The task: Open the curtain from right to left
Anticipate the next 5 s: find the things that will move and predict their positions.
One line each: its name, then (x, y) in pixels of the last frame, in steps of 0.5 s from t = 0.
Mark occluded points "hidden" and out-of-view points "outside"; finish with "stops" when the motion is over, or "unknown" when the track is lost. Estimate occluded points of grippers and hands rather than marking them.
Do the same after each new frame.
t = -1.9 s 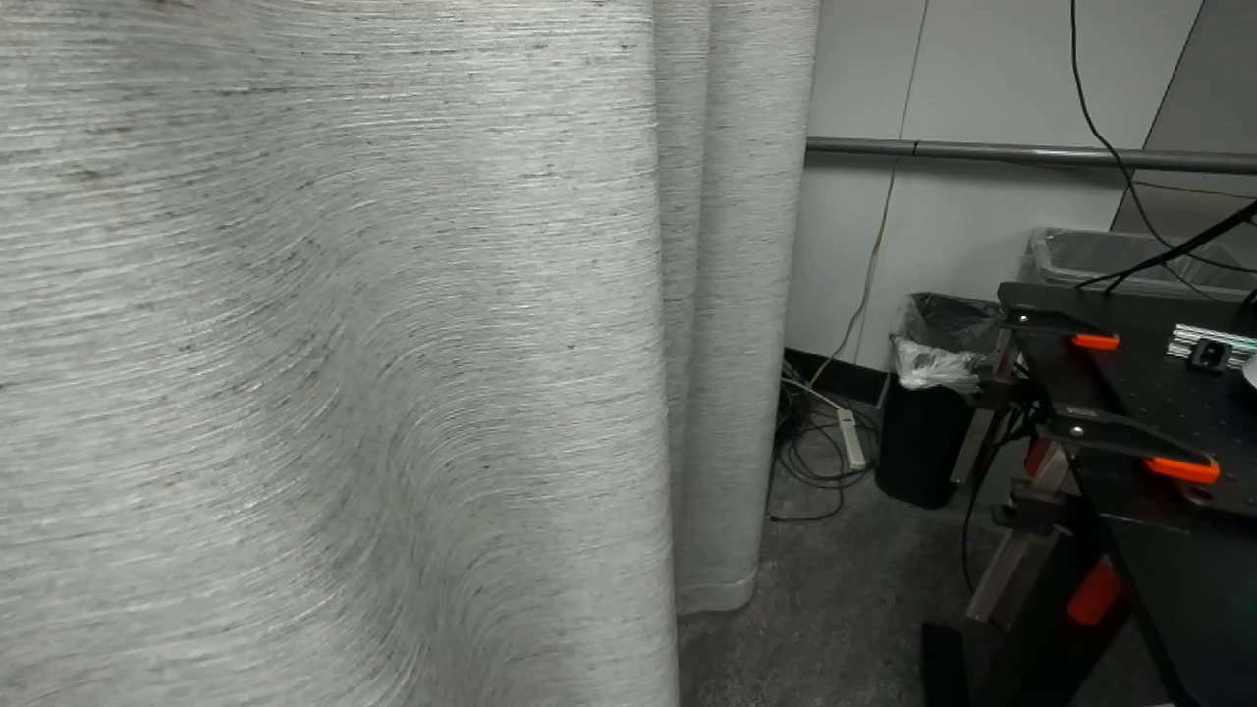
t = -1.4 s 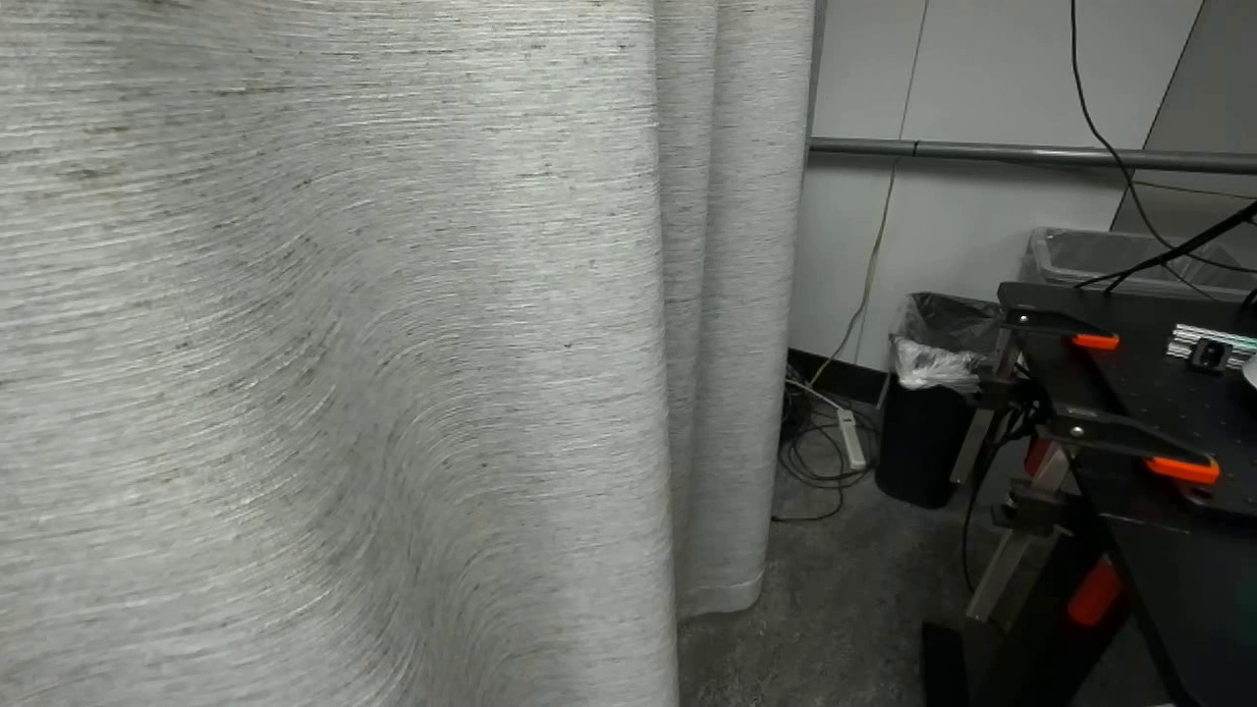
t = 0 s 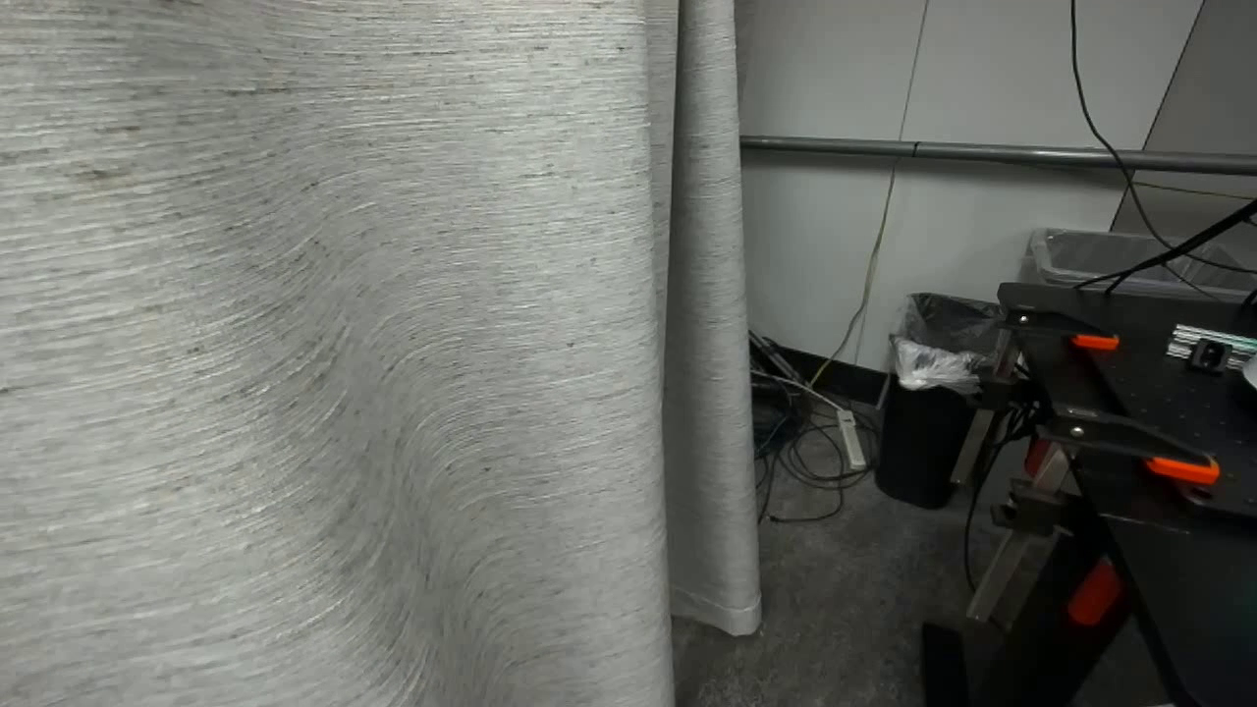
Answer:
gray curtain: (369, 352) (357, 353) (345, 354) (331, 356) (306, 358) (282, 361) (302, 359) (327, 358) (320, 360) (337, 358) (364, 353)

